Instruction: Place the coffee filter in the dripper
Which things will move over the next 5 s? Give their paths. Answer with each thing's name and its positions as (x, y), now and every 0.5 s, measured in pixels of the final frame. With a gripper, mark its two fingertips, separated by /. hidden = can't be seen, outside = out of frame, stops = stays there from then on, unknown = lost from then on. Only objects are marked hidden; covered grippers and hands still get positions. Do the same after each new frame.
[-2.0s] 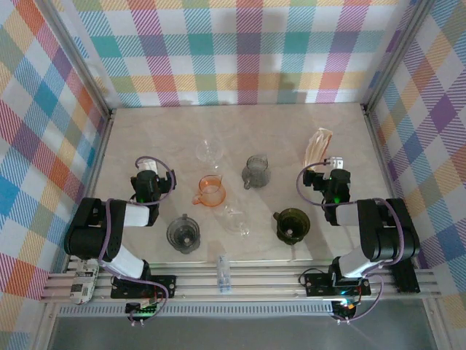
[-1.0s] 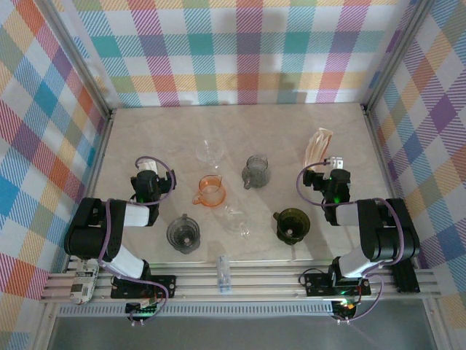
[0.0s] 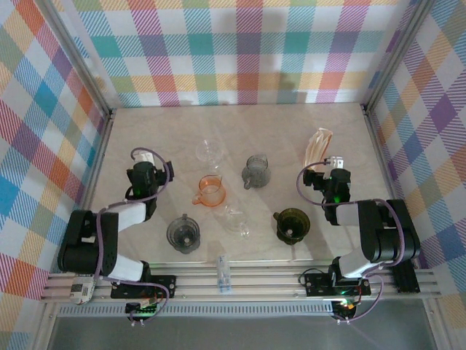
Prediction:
gray transparent dripper: (183, 234) (183, 234) (183, 234) (183, 234) (183, 234) (183, 234) (185, 232) (205, 218) (230, 202) (236, 202) (235, 206)
robot's left gripper: (140, 168)/(165, 164) (129, 155)/(153, 145) (132, 160)/(145, 140) (167, 184)/(178, 174) (161, 231)/(170, 226) (164, 239)/(173, 234) (172, 237)/(173, 236) (179, 210)/(180, 210) (220, 201)/(220, 201) (223, 203)/(224, 203) (221, 206)/(222, 206)
robot's right gripper: (310, 168)/(335, 170) (318, 154)/(343, 157) (316, 153)/(338, 166) (257, 186)/(278, 186) (257, 192)/(278, 191) (258, 191)/(280, 190) (259, 192)/(282, 191) (270, 189)/(295, 189) (281, 187)/(308, 188) stops

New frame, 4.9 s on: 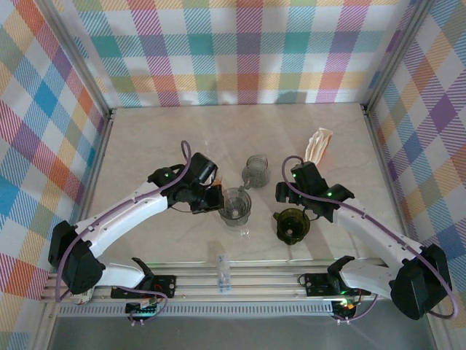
robot's left gripper: (221, 206)/(222, 206) (216, 208)/(225, 206) (198, 196)/(222, 191) (179, 190)/(205, 182) (174, 196)/(200, 189) (175, 200)/(200, 193) (175, 201)/(201, 195) (178, 201)/(203, 195) stops
robot's right gripper: (282, 190)/(308, 192) (282, 191)/(308, 192) (281, 190)/(307, 192) (287, 164)/(314, 170) (296, 154)/(320, 162) (309, 148)/(322, 154) (314, 132)/(337, 143) (308, 131)/(330, 141) (308, 134)/(329, 142) (306, 138)/(322, 141) (300, 142)/(320, 143)

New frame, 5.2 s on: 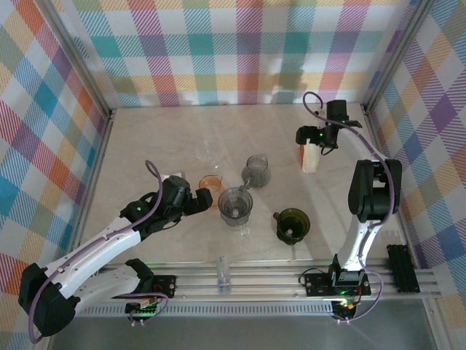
white paper coffee filter: (311, 150) (311, 150) (311, 150) (311, 150) (311, 149) (311, 149) (307, 146) (280, 166) (246, 196) (240, 201) (239, 201)
robot's right gripper: (301, 138)/(322, 141) (299, 132)/(312, 135) (301, 142)/(310, 143) (302, 142)/(307, 143) (305, 143)/(305, 143) (306, 138)/(306, 138) (304, 134)/(305, 134) (278, 162)/(279, 162) (249, 185)/(249, 185) (233, 192)/(233, 192) (230, 200)/(231, 199)

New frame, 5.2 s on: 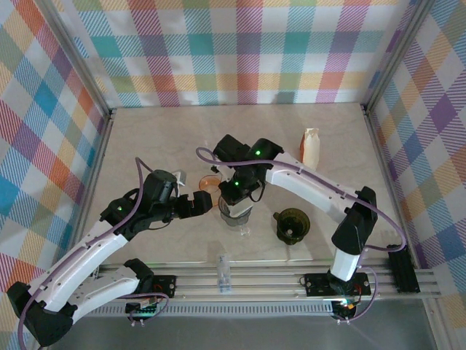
robot's left gripper: (186, 206)/(209, 201) (184, 206)/(208, 200) (202, 197)/(218, 193) (212, 199)/(219, 197) (212, 201)/(220, 198) (211, 201)/(221, 198) (211, 203)/(229, 198) (208, 205)/(219, 203) (207, 205)/(220, 202) stops
robot's right gripper: (228, 200)/(231, 199) (223, 200)/(237, 191) (242, 193)/(256, 188) (247, 200)/(258, 196) (242, 200)/(259, 194) (245, 207)/(262, 201) (244, 206)/(261, 200) (245, 206)/(263, 200) (235, 195)/(257, 187) (234, 201)/(255, 193) (237, 208)/(258, 199)

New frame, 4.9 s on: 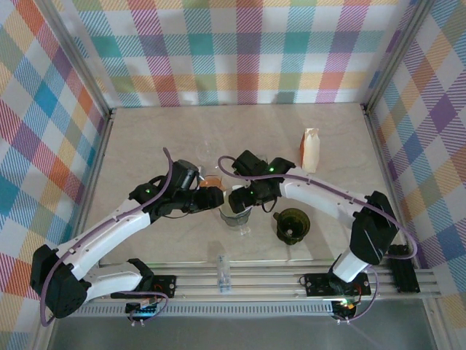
robot's left gripper: (209, 203)/(222, 200) (206, 204)/(223, 198) (212, 199)/(222, 196) (215, 196)/(225, 193) (215, 196)/(225, 195) (213, 194)/(224, 194) (219, 195)/(221, 195) (218, 197)/(221, 197) (219, 198)/(221, 197) (216, 198)/(223, 197) (204, 195)/(218, 194)
robot's right gripper: (237, 206)/(258, 197) (237, 210)/(257, 201) (237, 209)/(257, 200) (237, 209)/(257, 200) (237, 209)/(257, 200) (237, 209)/(257, 201) (236, 209)/(257, 201) (236, 209)/(257, 201) (236, 208)/(258, 200) (242, 196)/(265, 188) (250, 190)/(274, 184)

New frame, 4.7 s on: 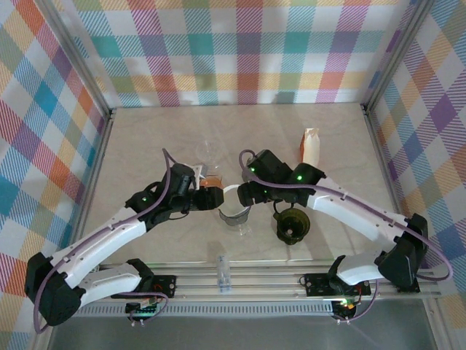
orange glass pitcher: (210, 191) (210, 191) (210, 191) (209, 191) (208, 191) (202, 197) (197, 203) (196, 206) (194, 208) stops
robot's left gripper: (212, 197)/(223, 196) (193, 195)/(207, 191) (189, 201)/(203, 194) (195, 187)/(202, 184) (194, 190)/(195, 190) (187, 195)/(187, 194) (180, 204)/(180, 204) (180, 207)/(180, 207) (178, 209)/(179, 208) (175, 210)/(176, 210) (175, 211)/(176, 211)
robot's right gripper: (244, 195)/(268, 187) (258, 190)/(283, 184) (269, 198)/(293, 193) (274, 202)/(298, 197) (274, 210)/(298, 205) (263, 231)/(281, 224) (249, 237)/(264, 229) (252, 233)/(268, 225) (248, 241)/(263, 230) stops

